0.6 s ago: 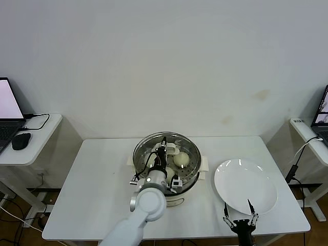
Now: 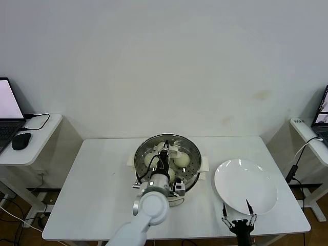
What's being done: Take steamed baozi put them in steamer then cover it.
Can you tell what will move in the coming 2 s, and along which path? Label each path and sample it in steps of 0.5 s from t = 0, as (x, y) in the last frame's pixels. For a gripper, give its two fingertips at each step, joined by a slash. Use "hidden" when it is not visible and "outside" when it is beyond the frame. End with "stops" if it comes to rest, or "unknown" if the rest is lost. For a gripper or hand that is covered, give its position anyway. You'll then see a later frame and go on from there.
robot's left gripper: (168, 141)/(168, 142) (169, 139)/(170, 142) (167, 137)/(168, 149) (150, 141)/(158, 157) (108, 163)/(131, 172)

